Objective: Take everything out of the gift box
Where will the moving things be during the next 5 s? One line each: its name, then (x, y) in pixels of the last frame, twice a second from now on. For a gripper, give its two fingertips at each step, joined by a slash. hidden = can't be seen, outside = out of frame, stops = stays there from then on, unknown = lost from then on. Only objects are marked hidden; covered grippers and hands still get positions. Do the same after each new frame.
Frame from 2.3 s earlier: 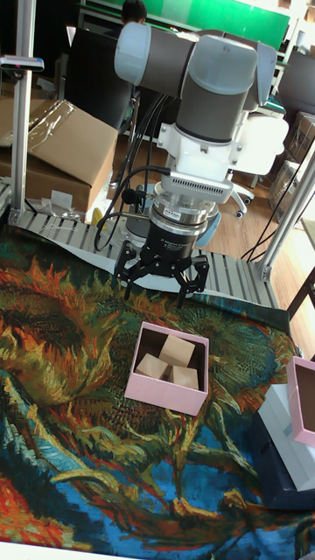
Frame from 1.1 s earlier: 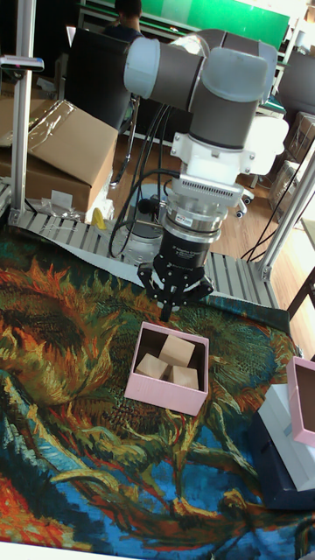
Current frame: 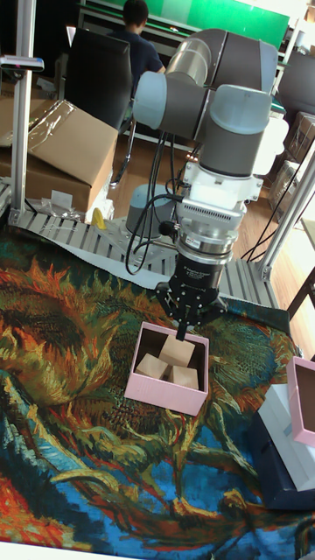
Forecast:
black two-finger gripper: (178, 339)/(182, 340) (186, 343)/(189, 343) (182, 345)/(191, 348) (179, 339)/(200, 343) (177, 332)/(209, 338) (174, 330)/(208, 337) (171, 330)/(204, 336) (169, 329)/(201, 335) (167, 331)/(202, 337) (166, 337)/(204, 344) (164, 342)/(205, 351)

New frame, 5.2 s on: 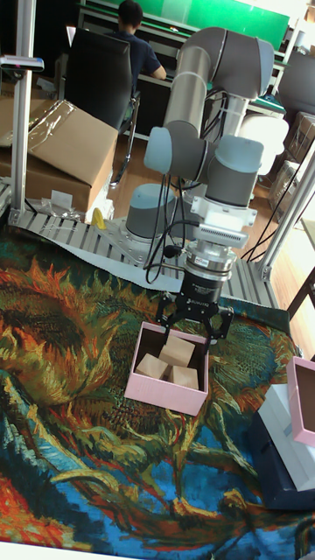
wooden cube: (176, 354) (176, 354) (176, 354) (176, 355) (176, 352) (176, 334) (161, 311) (147, 289) (147, 290) (148, 291) (135, 293)
wooden cube: (153, 373) (153, 373) (153, 373) (153, 373) (153, 372) (153, 368) stops
wooden cube: (183, 384) (183, 384) (183, 384) (183, 384) (183, 383) (183, 379) (183, 378) stops
pink gift box: (168, 369) (168, 369) (168, 369) (168, 369) (169, 368) (169, 364) stops
black two-finger gripper: (164, 344)/(206, 353) (160, 347)/(203, 356) (155, 350)/(201, 359) (155, 353)/(198, 362) (158, 352)/(196, 359) (160, 332)/(194, 339) (146, 309)/(180, 315) (132, 285)/(166, 292) (133, 286)/(166, 292) (133, 287)/(166, 292) (120, 289)/(154, 294)

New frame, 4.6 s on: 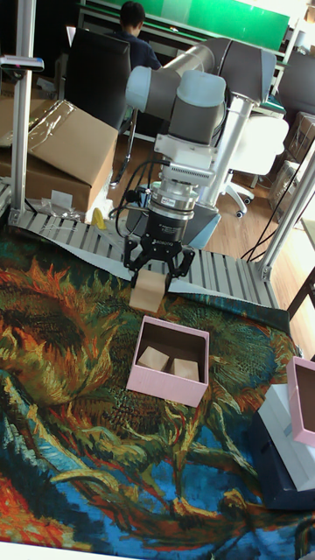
wooden cube: (148, 291) (132, 293) (117, 296) (115, 307) (113, 318) (111, 329) (112, 333) (113, 337) (114, 339) stops
black two-finger gripper: (133, 287)/(166, 292) (117, 290)/(151, 295) (102, 292)/(136, 297) (100, 304)/(134, 307) (98, 316)/(132, 318) (95, 329)/(130, 328) (97, 333)/(131, 331) (99, 335)/(133, 333) (103, 332)/(135, 329) (106, 329)/(138, 325) (119, 333)/(148, 328)

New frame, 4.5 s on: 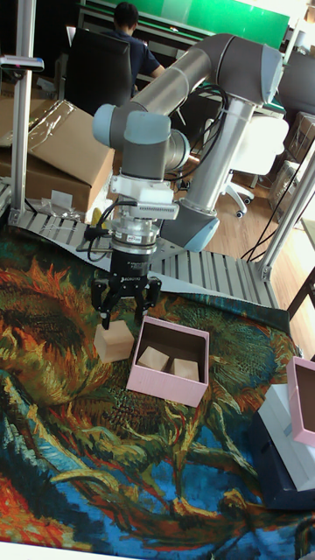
black two-finger gripper: (106, 329)/(138, 325) (119, 333)/(148, 328) (133, 338)/(158, 330) (140, 341)/(164, 333) (138, 340)/(163, 334) (135, 339)/(163, 336) (136, 339)/(165, 337) (137, 340)/(167, 337) (138, 341)/(170, 338) (140, 345)/(167, 338) (143, 348)/(164, 338)

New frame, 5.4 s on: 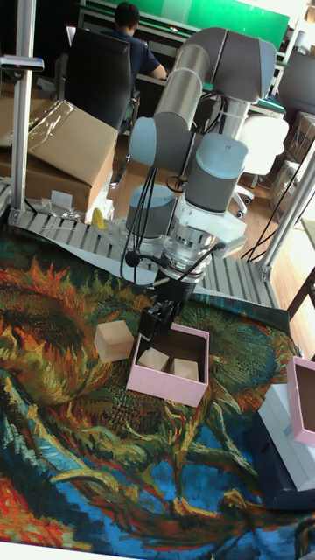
wooden cube: (114, 341) (114, 341) (114, 341) (114, 341) (111, 340) (107, 338) (102, 336) stops
wooden cube: (153, 366) (152, 367) (151, 368) (151, 368) (152, 353) (154, 330) (155, 306) (175, 307) (194, 322) (210, 342) (225, 361)
wooden cube: (184, 376) (183, 377) (183, 377) (183, 377) (179, 377) (174, 375) (168, 374) stops
pink gift box: (170, 362) (169, 362) (168, 363) (167, 363) (164, 362) (158, 361) (153, 360) stops
black two-finger gripper: (145, 351)/(162, 339) (145, 364)/(160, 349) (145, 376)/(158, 360) (145, 376)/(157, 359) (146, 362)/(159, 346) (147, 338)/(162, 323) (147, 314)/(165, 301) (165, 313)/(188, 302) (182, 327)/(209, 317) (197, 347)/(225, 337) (212, 366)/(240, 358)

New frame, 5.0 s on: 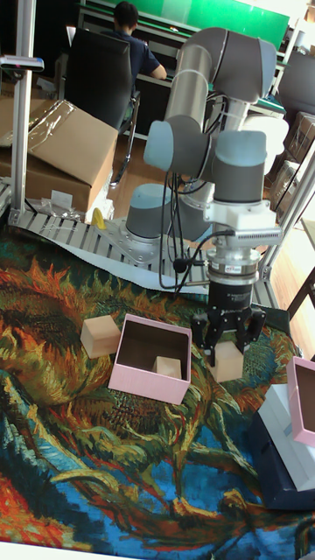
wooden cube: (225, 361) (221, 368) (218, 375) (216, 380) (215, 383) (214, 387) (213, 389) (211, 390) (210, 392) (209, 395) (209, 397)
black two-finger gripper: (212, 366)/(240, 358) (209, 374)/(237, 364) (206, 381)/(233, 371) (204, 386)/(231, 375) (203, 389)/(230, 379) (201, 393)/(228, 382) (200, 395)/(227, 384) (199, 396)/(226, 385) (198, 393)/(225, 384) (197, 384)/(225, 377) (195, 377)/(225, 371)

